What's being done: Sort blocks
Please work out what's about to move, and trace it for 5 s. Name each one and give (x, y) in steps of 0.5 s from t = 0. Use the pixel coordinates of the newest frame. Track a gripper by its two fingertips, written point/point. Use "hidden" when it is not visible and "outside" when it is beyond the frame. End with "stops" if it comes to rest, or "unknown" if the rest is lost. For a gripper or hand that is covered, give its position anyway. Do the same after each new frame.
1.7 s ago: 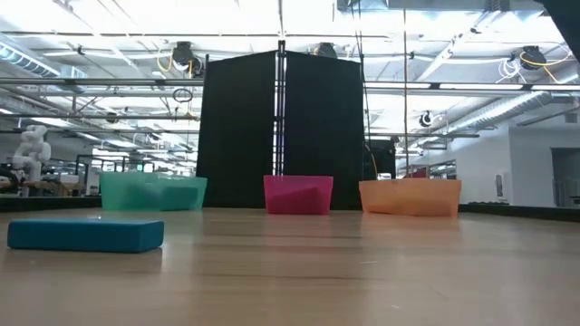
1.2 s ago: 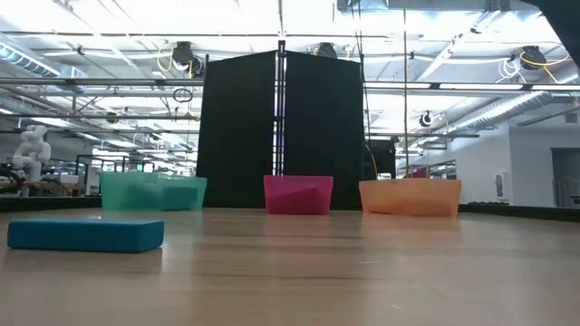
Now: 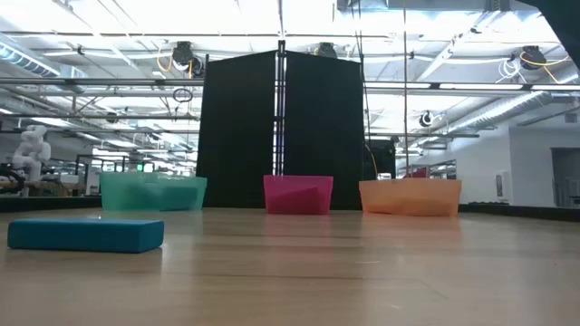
small blue block: hidden hidden hidden (153, 163) (143, 191) (140, 196) stops
flat blue rectangular block: (86, 235) (86, 235) (86, 235) (86, 235) (86, 235) (86, 235) (121, 210) (165, 178) (208, 147) hidden hidden
robot's left gripper: outside outside (187, 74)/(193, 70) (165, 164)/(173, 163) (162, 173)/(177, 172) (195, 86)/(202, 60) outside outside outside outside outside
robot's right gripper: outside outside outside outside outside/(284, 1) (152, 21)/(183, 69) (64, 211)/(128, 231) (137, 303)/(159, 291) (171, 170)/(183, 170) outside outside

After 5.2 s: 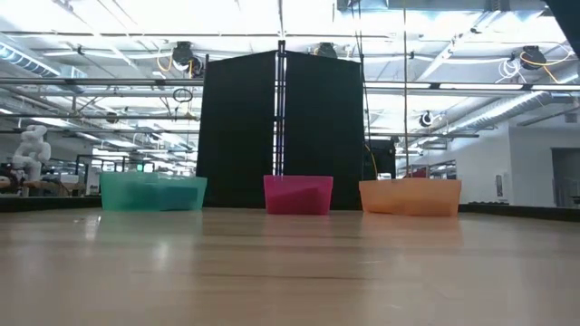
flat blue rectangular block: hidden hidden hidden hidden hidden hidden hidden hidden (183, 104) (161, 158) (154, 175)
robot's left gripper: outside outside outside outside outside outside outside outside (203, 80)/(210, 76) (166, 161)/(174, 159) (164, 169)/(173, 166)

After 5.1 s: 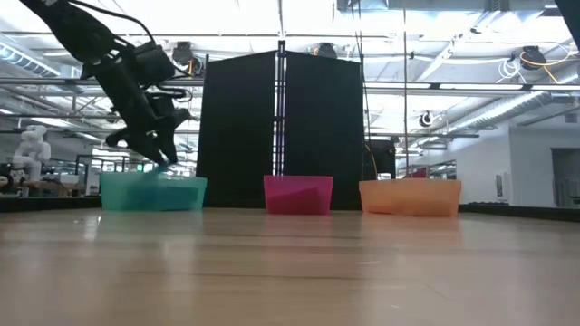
flat blue rectangular block: (153, 176) (147, 189) stops
robot's left gripper: (164, 165)/(175, 163) (183, 130)/(196, 115) outside outside outside (98, 43)/(98, 17) (125, 78)/(128, 56) (153, 89)/(154, 70) (163, 87)/(157, 65) (156, 84)/(150, 61) (153, 90)/(148, 67)
robot's right gripper: outside outside outside outside outside outside outside outside outside outside/(474, 18) outside/(485, 17)

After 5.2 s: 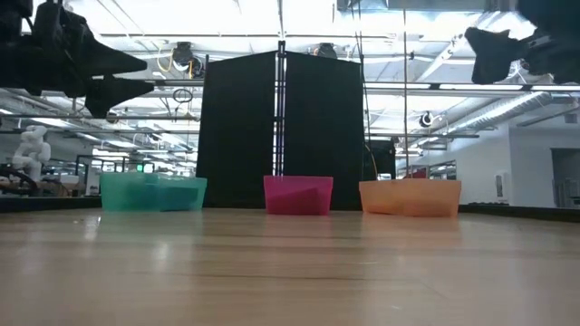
robot's left gripper: (153, 89)/(147, 68) (153, 89)/(148, 71) (152, 86)/(140, 65) (137, 78)/(107, 50) stops
robot's right gripper: (520, 4)/(466, 32) (467, 40)/(440, 61) (465, 46)/(438, 67) (465, 50)/(438, 72) (464, 55)/(438, 80) stops

